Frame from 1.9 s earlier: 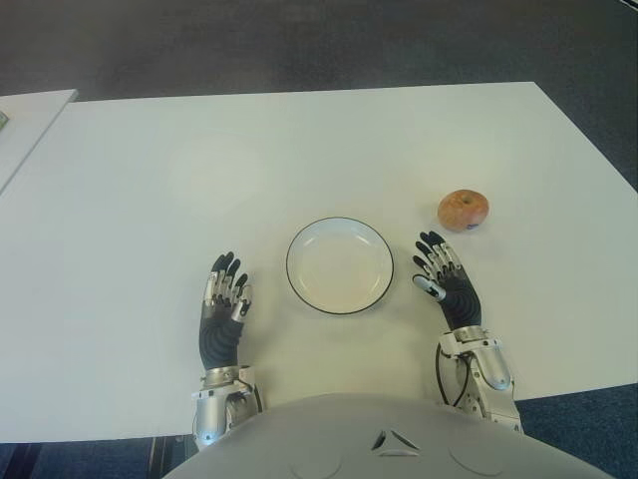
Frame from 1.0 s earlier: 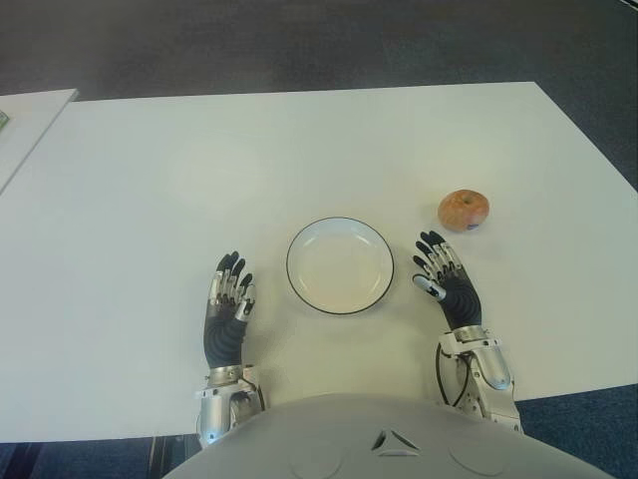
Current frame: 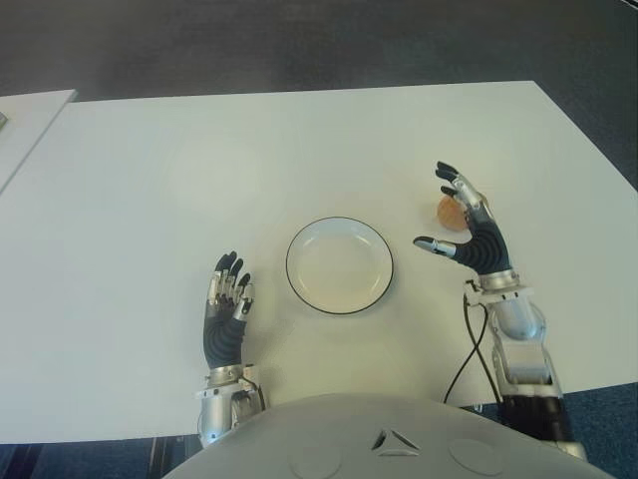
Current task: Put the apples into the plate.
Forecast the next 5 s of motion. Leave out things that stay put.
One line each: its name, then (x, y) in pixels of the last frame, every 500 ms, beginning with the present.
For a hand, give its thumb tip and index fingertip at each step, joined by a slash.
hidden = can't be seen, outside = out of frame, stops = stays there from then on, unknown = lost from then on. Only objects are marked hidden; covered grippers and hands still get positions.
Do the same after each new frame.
right robot hand: (414, 241)/(438, 163) (414, 222)/(443, 130) (424, 209)/(448, 131) (433, 206)/(451, 143) (439, 209)/(453, 157) (442, 211)/(455, 167) (444, 211)/(458, 170) (437, 214)/(451, 175) (431, 215)/(447, 176) stops

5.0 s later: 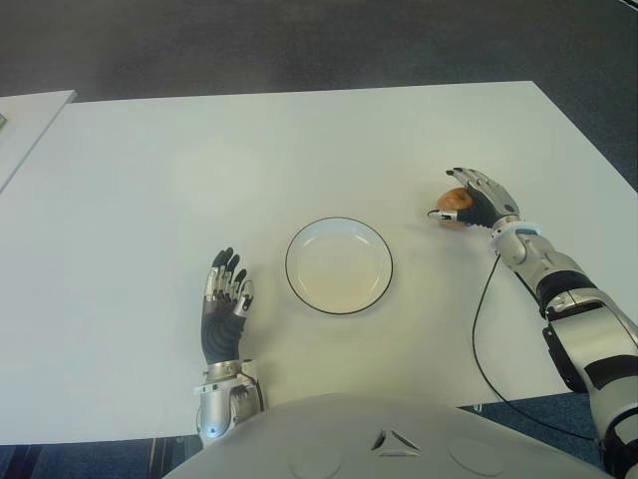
red apple: (460, 208) (458, 205) (457, 203) (458, 203) (458, 203) (457, 201) (457, 200) stops

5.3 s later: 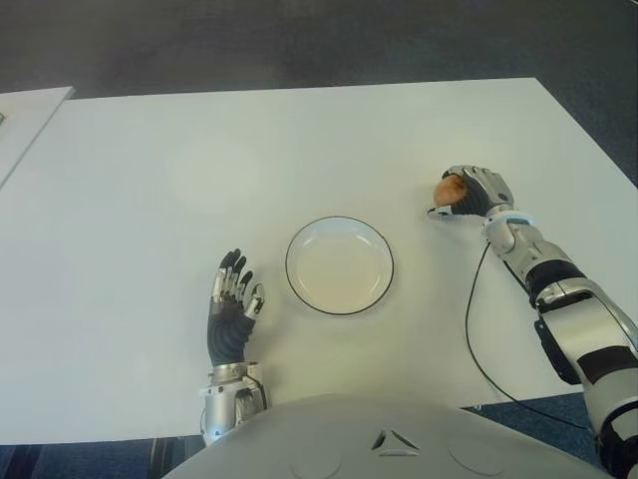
red apple: (456, 193) (442, 179) (425, 170) (390, 188) (351, 212) (341, 245) (336, 271) (339, 272) stops
right robot hand: (427, 212)/(443, 177) (413, 202)/(427, 161) (398, 199)/(408, 150) (370, 222)/(369, 169) (338, 251)/(324, 194) (337, 284)/(313, 231) (339, 310)/(307, 261) (343, 311)/(310, 265) (350, 310)/(315, 267) (354, 306)/(316, 267) (349, 304)/(312, 262)

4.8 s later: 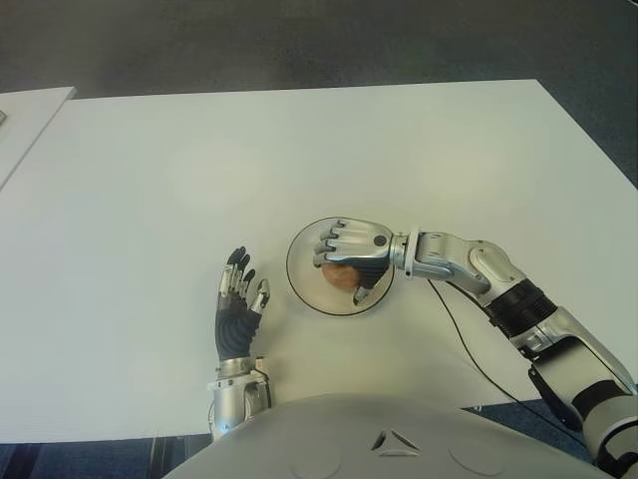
red apple: (343, 269) (336, 265) (343, 262) (346, 257) (348, 255) (350, 253) (352, 252) stops
left robot hand: (265, 279)/(242, 247) (267, 278)/(244, 246) (265, 278)/(242, 246) (266, 279)/(244, 246) (266, 279)/(245, 246) (266, 278)/(245, 246) (266, 277)/(245, 246) (264, 274)/(244, 246) (255, 272)/(234, 248) (252, 274)/(227, 250) (263, 283)/(230, 259)
right robot hand: (355, 303)/(315, 265) (340, 304)/(307, 257) (337, 304)/(296, 250) (337, 306)/(294, 249) (345, 276)/(311, 228) (355, 238)/(333, 200) (366, 199)/(355, 173) (413, 186)/(397, 168) (443, 193)/(421, 180) (445, 218)/(427, 200) (435, 247)/(416, 217)

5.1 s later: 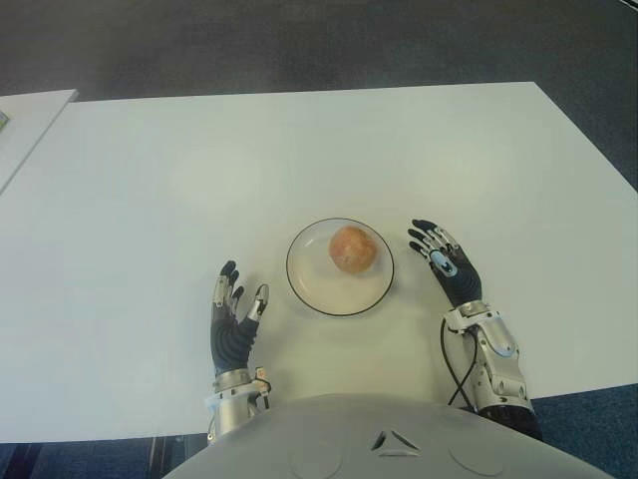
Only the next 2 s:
left robot hand: (265, 284)/(231, 261) (251, 284)/(225, 261) (245, 288)/(222, 264) (248, 288)/(225, 263) (254, 284)/(239, 258)
right robot hand: (433, 252)/(414, 221) (438, 255)/(423, 225) (440, 261)/(422, 230) (442, 260)/(425, 230) (437, 263)/(427, 230)

